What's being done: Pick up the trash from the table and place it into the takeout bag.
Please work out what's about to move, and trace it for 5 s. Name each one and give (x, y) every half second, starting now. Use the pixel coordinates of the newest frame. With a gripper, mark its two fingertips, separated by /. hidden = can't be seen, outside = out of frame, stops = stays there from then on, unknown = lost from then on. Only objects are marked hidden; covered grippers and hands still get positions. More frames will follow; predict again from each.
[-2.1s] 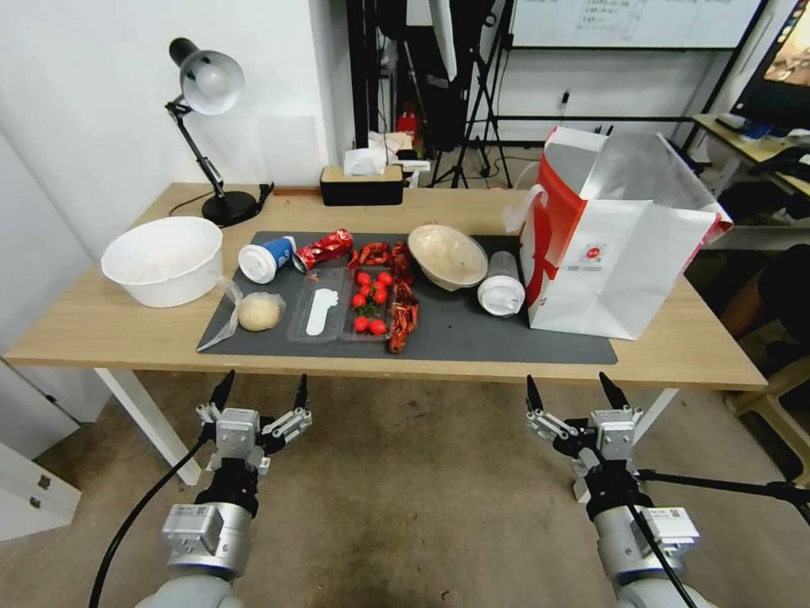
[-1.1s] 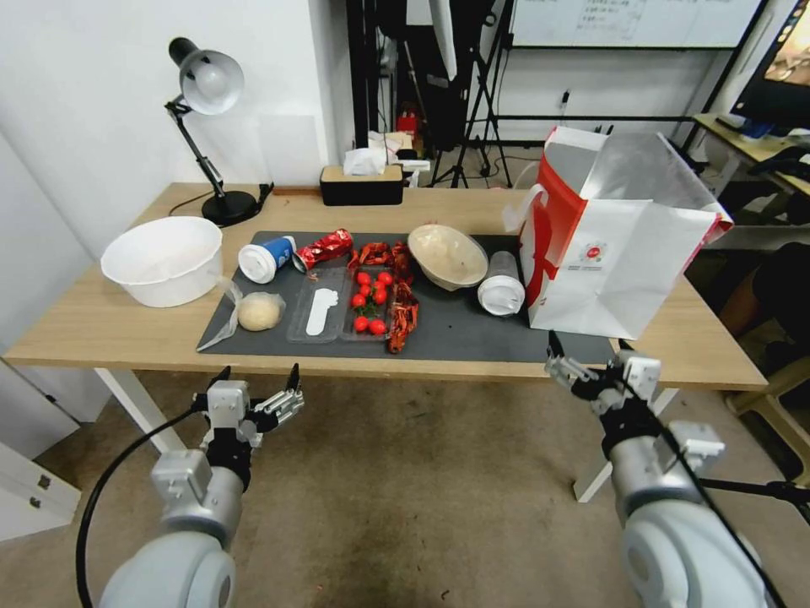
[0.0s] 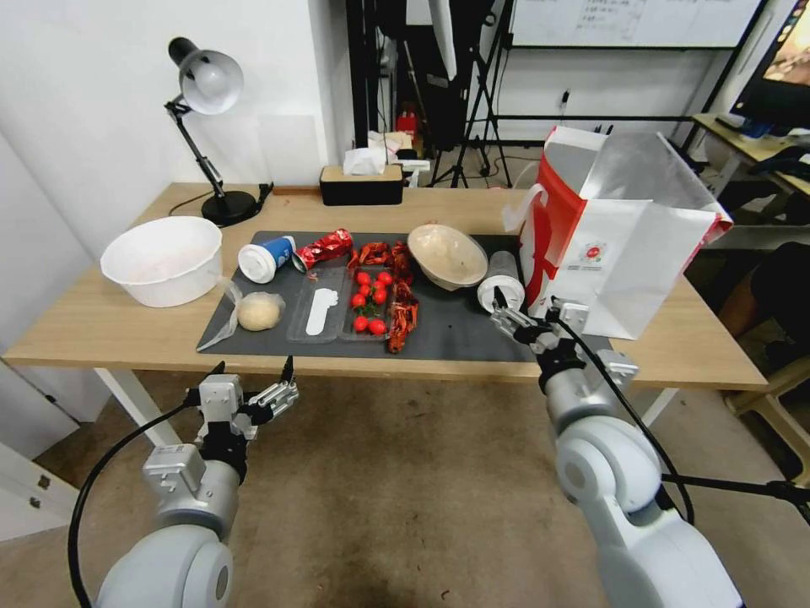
clear plastic cup with white lid: (501, 285) (501, 285) (501, 285) (501, 285) (501, 285) (502, 284) (503, 282) (496, 267) (496, 198) (624, 114) (640, 131)
robot's right gripper: (552, 294)/(498, 285) (531, 287)/(480, 278) (528, 289)/(476, 282) (534, 291)/(483, 284) (533, 289)/(483, 282) (524, 289)/(484, 283) (519, 290)/(485, 285) (512, 277)/(476, 273) (509, 211)/(469, 210) (665, 112)/(618, 102) (663, 148)/(615, 135)

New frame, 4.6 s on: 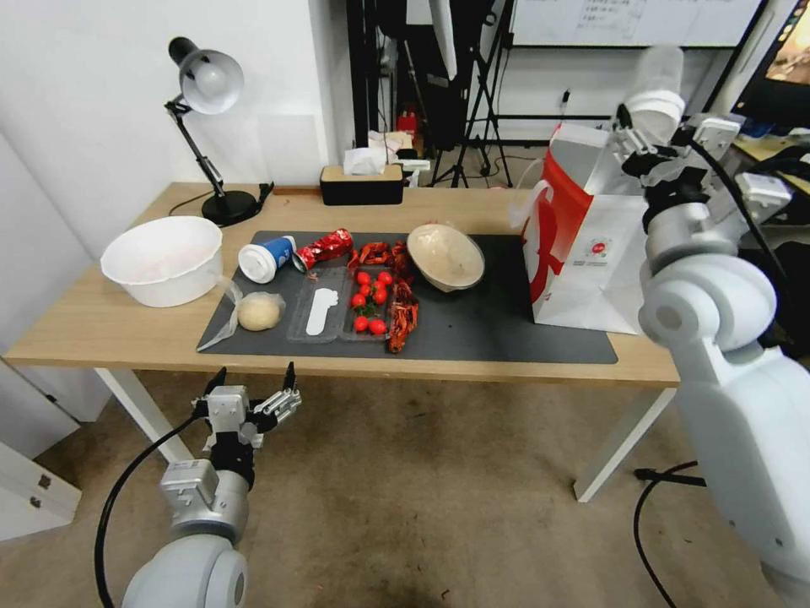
clear plastic cup with white lid: (656, 98) (637, 139) hidden hidden hidden hidden hidden hidden hidden hidden hidden
robot's right gripper: (673, 119)/(627, 108) (666, 150)/(611, 135) (669, 123)/(607, 100) (582, 157)/(520, 158) (577, 251)/(510, 261) (572, 353)/(508, 355) (565, 383)/(504, 383) (549, 344)/(493, 336) (505, 313)/(463, 296) (487, 292)/(451, 271) (487, 287)/(456, 268)

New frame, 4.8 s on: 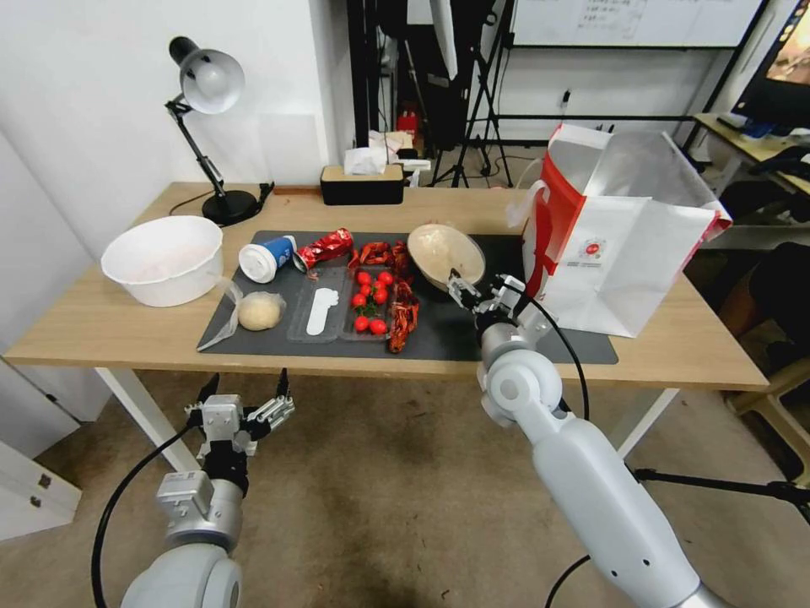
beige disposable bowl: (445, 257) (442, 256) (445, 256) (451, 200) (521, 105) (624, 86) (640, 137) (635, 175) hidden hidden hidden
robot's right gripper: (489, 290)/(456, 269) (478, 281)/(463, 271) (474, 278)/(474, 278) (483, 220)/(483, 220) (569, 120)/(569, 120) (657, 104)/(657, 104) (696, 126)/(690, 125) (721, 146)/(669, 141) (644, 122)/(581, 118) (600, 222)/(532, 233) (604, 320)/(537, 323)

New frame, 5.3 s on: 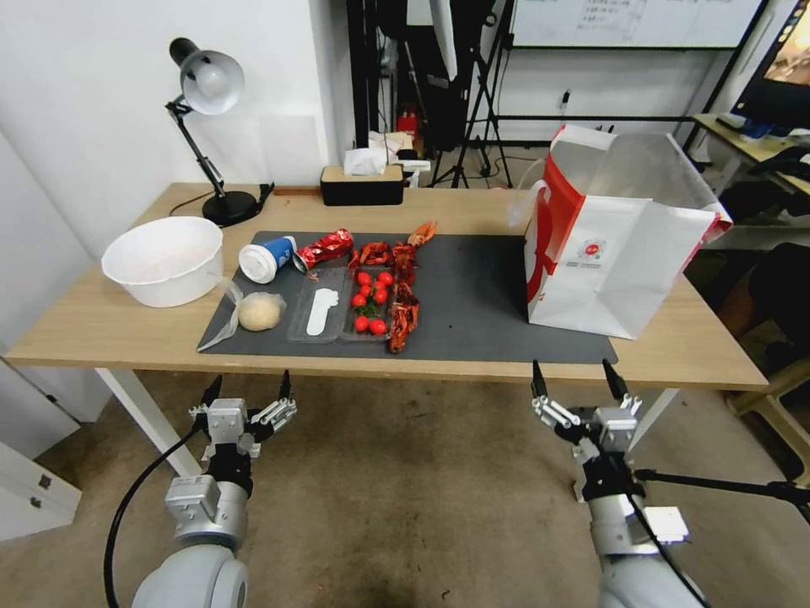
bun in clear plastic bag: (254, 312) (254, 312) (254, 312) (254, 312) (254, 312) (254, 311) (254, 307) (255, 301) (284, 271) (367, 214) (472, 163)
robot's left gripper: (224, 376)/(287, 371) (224, 376)/(287, 372) (223, 362)/(286, 361) (230, 307)/(286, 313) (246, 302)/(298, 309) (241, 301)/(292, 310) (241, 301)/(283, 308) (253, 301)/(267, 304) (278, 275)/(282, 276) (370, 211)/(373, 212) (487, 165)/(490, 167)
robot's right gripper: (602, 364)/(536, 365) (594, 382)/(530, 382) (589, 383)/(526, 382) (592, 375)/(527, 373) (595, 371)/(531, 367) (593, 371)/(528, 367) (593, 370)/(528, 366) (590, 370)/(527, 366) (588, 370)/(526, 366) (590, 369)/(529, 364) (590, 358)/(529, 354)

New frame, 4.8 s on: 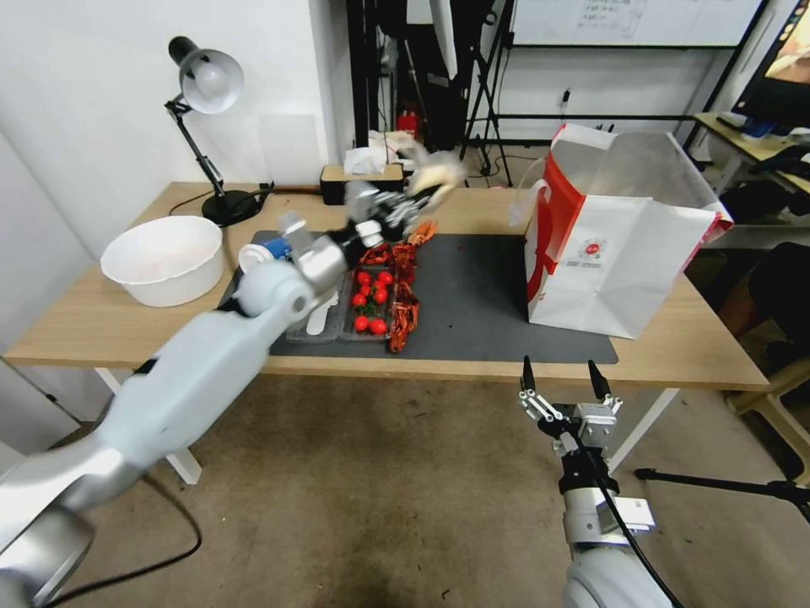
bun in clear plastic bag: (432, 176) (535, 145) (614, 132) (637, 137) hidden hidden hidden hidden hidden hidden hidden
robot's left gripper: (442, 181)/(445, 182) (553, 143)/(556, 145) (624, 140)/(627, 142) (632, 139)/(647, 147) (619, 133)/(660, 157) (548, 93)/(598, 113) (416, 143)/(458, 159) (304, 205)/(348, 221) (236, 262)/(289, 274) (186, 324)/(244, 329) (176, 355)/(235, 360)

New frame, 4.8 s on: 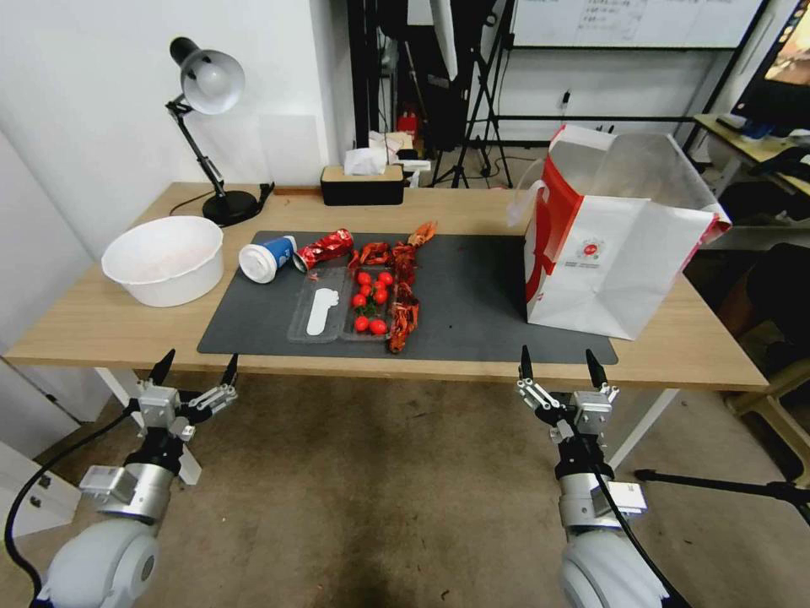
blue paper cup with white lid: (266, 258) (266, 258) (266, 258) (266, 258) (266, 258) (266, 257) (266, 256) (267, 256) (269, 255) (274, 246) (291, 201)
robot's left gripper: (178, 349)/(237, 354) (177, 360)/(236, 366) (194, 322)/(251, 329) (230, 273)/(281, 282) (235, 254)/(282, 262) (240, 254)/(284, 261) (238, 253)/(282, 260) (239, 253)/(282, 260) (246, 251)/(283, 258) (251, 247)/(280, 253) (253, 228)/(284, 235)
robot's right gripper: (588, 350)/(527, 346) (586, 351)/(526, 347) (587, 356)/(524, 352) (585, 369)/(521, 364) stops

